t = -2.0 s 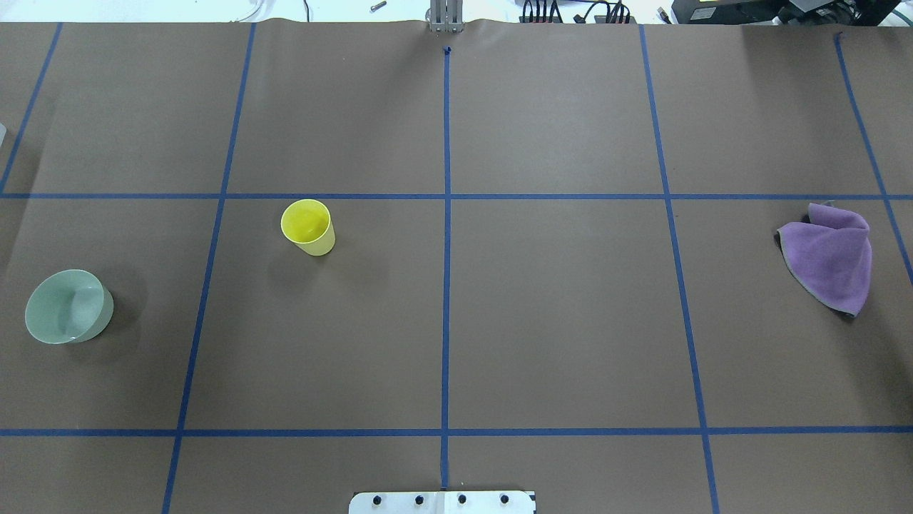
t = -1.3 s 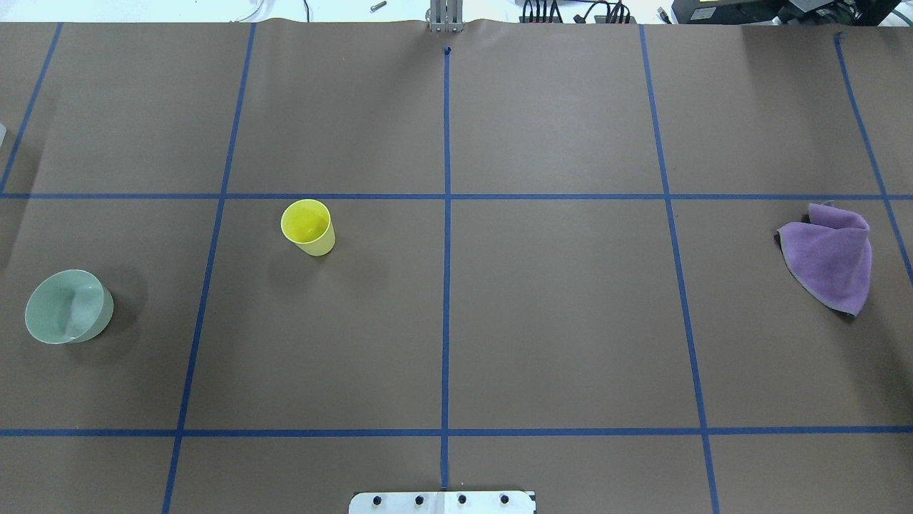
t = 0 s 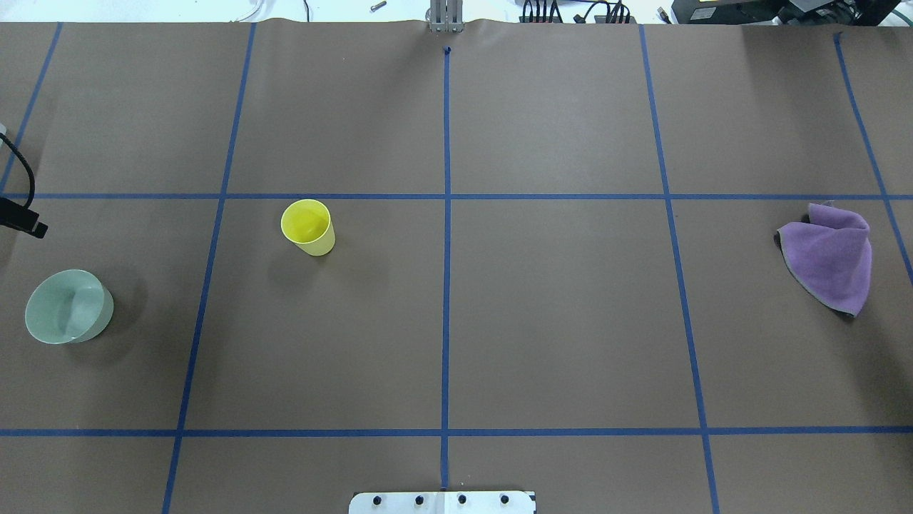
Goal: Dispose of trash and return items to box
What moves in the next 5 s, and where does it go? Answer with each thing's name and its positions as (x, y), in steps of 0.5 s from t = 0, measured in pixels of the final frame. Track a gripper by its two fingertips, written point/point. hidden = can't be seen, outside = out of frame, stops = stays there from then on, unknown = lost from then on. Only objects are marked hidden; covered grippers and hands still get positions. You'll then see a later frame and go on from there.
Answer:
pale green bowl: (68, 307) (68, 307) (68, 307) (68, 299) (67, 281) (67, 271) hidden hidden hidden hidden hidden
robot's left gripper: outside/(40, 232) outside/(43, 260) (15, 262)/(58, 278) (40, 277)/(59, 284) (51, 278)/(52, 278) outside outside outside outside outside outside

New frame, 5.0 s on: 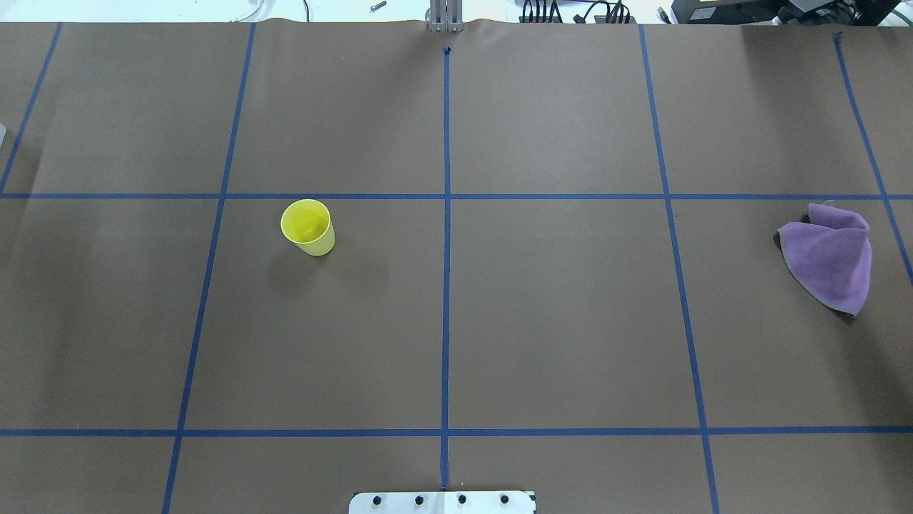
yellow cup: (308, 227) (308, 227) (308, 227) (308, 227) (308, 227) (308, 227) (308, 227) (308, 227) (311, 221) (283, 174) (211, 116)
robot's left gripper: outside outside (81, 131)/(118, 122) (157, 177)/(195, 166) (227, 234)/(264, 225) (252, 242)/(288, 234) (257, 232)/(293, 223) (264, 231)/(296, 222) (287, 224)/(288, 224) (273, 191)/(274, 191) (184, 121)/(186, 120)
robot's right gripper: outside outside (866, 225)/outside (829, 229)/(879, 232) (839, 227)/(853, 228) outside outside outside outside (858, 198)/(912, 198) (826, 228)/(875, 226)

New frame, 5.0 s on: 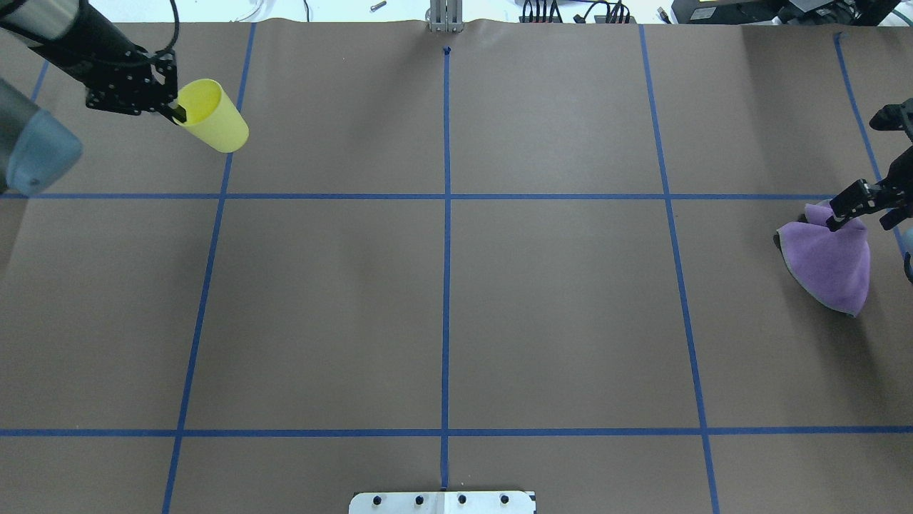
yellow cup: (211, 116) (99, 77) (19, 50) hidden hidden hidden hidden hidden hidden hidden hidden
robot's left gripper: (184, 121)/(186, 120) (74, 69)/(75, 69) outside outside outside outside outside outside outside outside outside
robot's right gripper: (826, 228)/(875, 226) (820, 240)/(850, 240) (828, 237)/(830, 237) (868, 198)/(871, 198) outside outside outside outside outside outside outside

